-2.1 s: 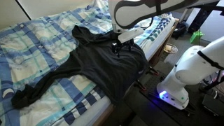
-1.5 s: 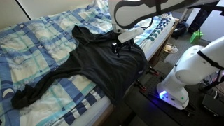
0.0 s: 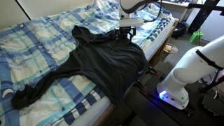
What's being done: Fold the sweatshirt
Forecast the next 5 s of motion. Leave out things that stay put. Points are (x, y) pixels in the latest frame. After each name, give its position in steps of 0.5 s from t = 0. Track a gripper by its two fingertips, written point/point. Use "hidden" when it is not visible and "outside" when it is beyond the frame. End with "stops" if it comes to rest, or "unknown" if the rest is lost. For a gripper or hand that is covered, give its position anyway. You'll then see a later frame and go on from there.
gripper: (130, 41)/(118, 42) (127, 32)/(116, 33) (125, 35)/(115, 34) (119, 39)/(112, 34) (118, 37)/(113, 31) (116, 34)/(114, 32) (104, 36)/(104, 36) (101, 39)/(98, 36) (115, 35)/(109, 30) (125, 35)/(119, 30) (126, 37)/(121, 32)

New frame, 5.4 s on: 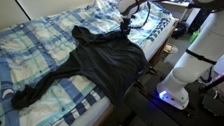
gripper: (126, 38)/(122, 34) (124, 37)/(123, 36) (122, 36)/(122, 36) (109, 31)/(108, 31) (98, 37)/(98, 37) (102, 43)/(95, 40) (100, 44)/(89, 41) (95, 48)/(83, 47) (95, 48)/(82, 47) (86, 50)/(72, 52) (78, 60)/(65, 65)

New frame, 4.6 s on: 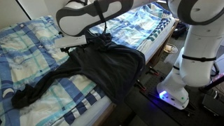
gripper: (83, 52)/(70, 55) (77, 60)/(65, 65) (74, 63)/(61, 66) (61, 76)/(45, 76) (60, 77)/(44, 77) (57, 80)/(43, 78) (53, 83)/(46, 82) (48, 82)/(47, 81) (46, 76)/(45, 76) (50, 69)/(49, 69) (68, 67)/(67, 67)

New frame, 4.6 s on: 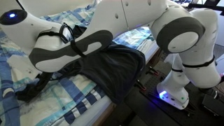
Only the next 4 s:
black hooded sweatshirt: (97, 66) (98, 65) (99, 65) (100, 64) (103, 63) (107, 63) (109, 62) stops
gripper: (53, 69)/(52, 68) (70, 67)/(69, 67) (71, 68)/(70, 67) (73, 56)/(72, 56) (91, 41)/(90, 40) (100, 38)/(100, 37) (100, 39)/(99, 37) (98, 41)/(96, 34) (96, 40)/(92, 30)

